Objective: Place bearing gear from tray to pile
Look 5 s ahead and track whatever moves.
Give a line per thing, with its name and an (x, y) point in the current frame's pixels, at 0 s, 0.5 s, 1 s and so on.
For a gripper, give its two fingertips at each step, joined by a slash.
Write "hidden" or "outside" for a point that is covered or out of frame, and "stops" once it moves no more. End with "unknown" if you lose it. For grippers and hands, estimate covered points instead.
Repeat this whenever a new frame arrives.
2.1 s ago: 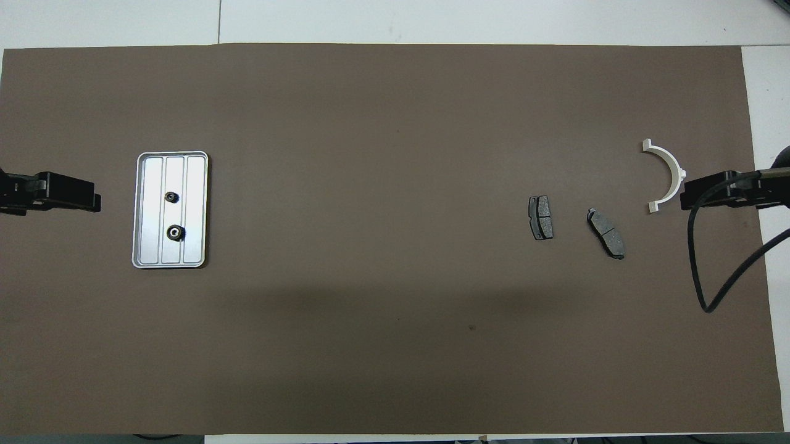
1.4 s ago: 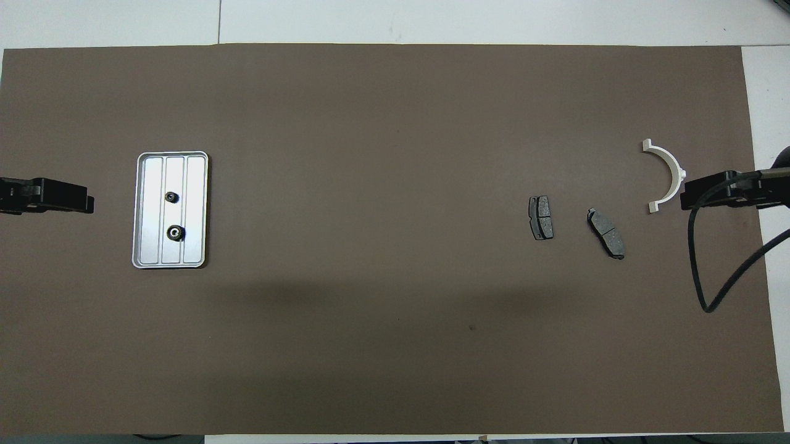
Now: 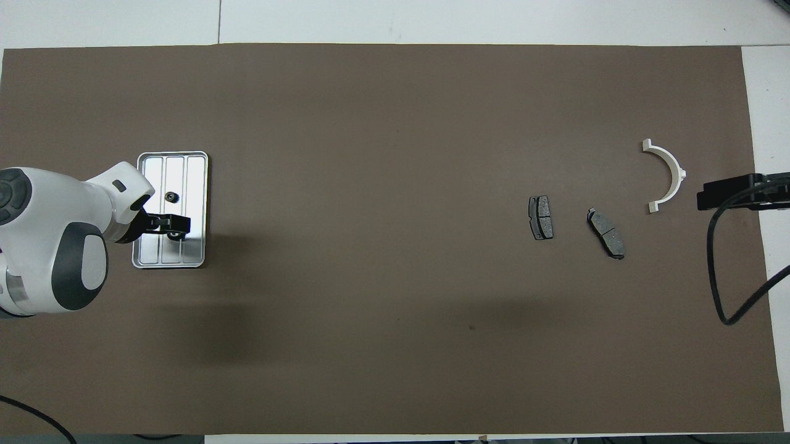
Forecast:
larger black bearing gear: (175, 232) (175, 232) (175, 232) (175, 232) (188, 196) (317, 192) hidden hidden hidden (367, 233) (367, 233)
robot's left gripper: (179, 227)/(133, 227) (185, 229)/(140, 230) (189, 233)/(145, 233) (178, 233)/(161, 233) (190, 199)/(172, 202) (342, 221)/(325, 228) (371, 228)/(356, 235) (374, 229)/(359, 236) (377, 227)/(350, 239) (274, 188)/(236, 196) (171, 169)/(132, 173)
robot's right gripper: (778, 200)/(704, 201) (776, 201)/(702, 202) (771, 204)/(698, 205) (764, 210)/(692, 211) (763, 215)/(691, 216) (763, 215)/(691, 216) (745, 217)/(674, 220) (707, 215)/(641, 217) (632, 214)/(574, 210) (561, 206)/(510, 197) (475, 220)/(430, 206)

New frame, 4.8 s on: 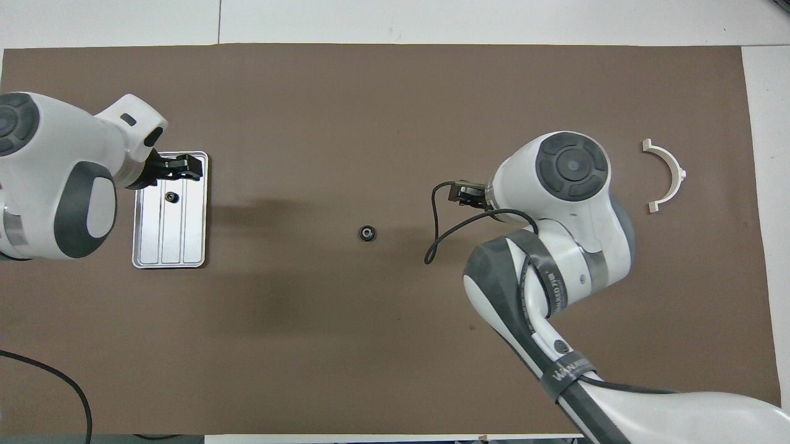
smaller black bearing gear: (172, 196) (172, 196) (172, 196) (172, 196) (172, 195) (176, 185) (221, 168) (302, 170) hidden hidden (379, 248)
robot's left gripper: (188, 173)/(147, 178) (170, 172)/(133, 174) (158, 182)/(126, 183) (176, 194)/(144, 194) (172, 195)/(161, 195) (163, 180)/(152, 180) (174, 162)/(162, 164) (297, 188)/(286, 193) (374, 230)/(364, 235) (383, 245)/(374, 249) (383, 227)/(349, 242)
robot's right gripper: (510, 211)/(463, 200) (425, 231)/(382, 214) (389, 239)/(350, 221) (388, 238)/(352, 222) (385, 243)/(354, 230) (377, 236)/(363, 229) (425, 205)/(410, 200) (587, 143)/(568, 145) (607, 143)/(590, 146) (590, 145)/(575, 147) (595, 144)/(568, 148)

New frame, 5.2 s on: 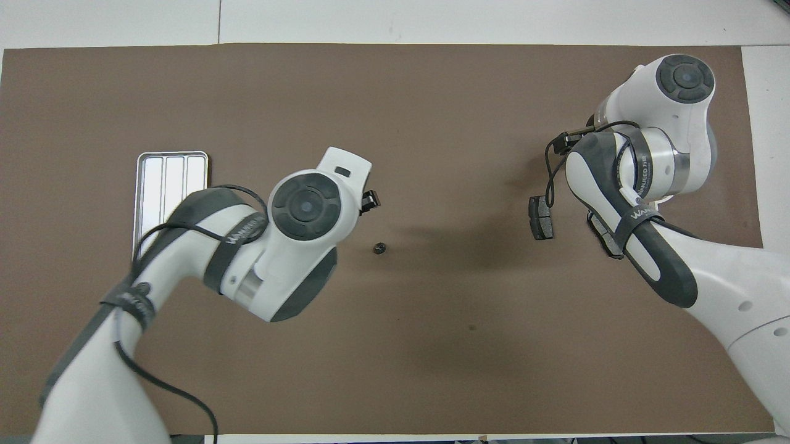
robot's left gripper: (354, 203)/(309, 221) (171, 157)/(110, 173) (45, 185)/outside (33, 204)/outside (47, 220)/outside (48, 226)/outside (47, 226)/outside (55, 226)/outside (63, 226)/outside stops
robot's right gripper: (602, 143)/(563, 150) (529, 174)/(478, 169) (436, 224)/(390, 209) (399, 255)/(358, 240) (399, 251)/(367, 239) (389, 245)/(379, 242) (410, 233)/(400, 230) (540, 164)/(528, 164) (552, 161)/(541, 162) (551, 156)/(540, 157) (570, 150)/(528, 153)

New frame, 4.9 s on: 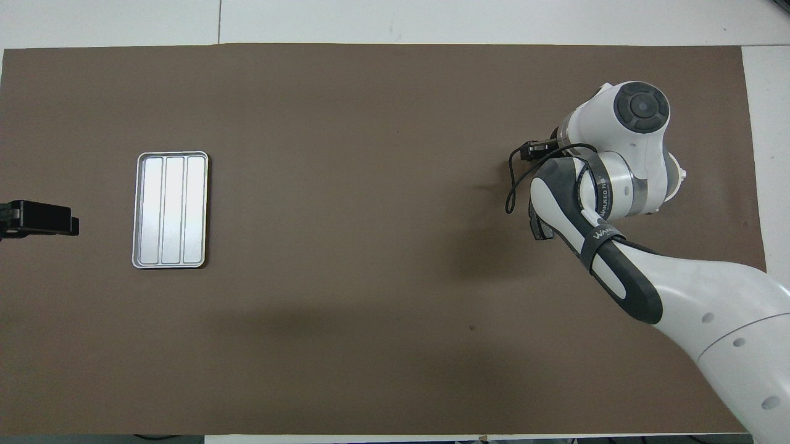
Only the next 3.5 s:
robot's right gripper: (565, 153)/(530, 156) (574, 145)/(531, 149) (628, 150)/(577, 152) (738, 222)/(665, 224) (757, 257)/(680, 258) (749, 241)/(673, 242) (760, 216)/(681, 217) (763, 215)/(684, 216)

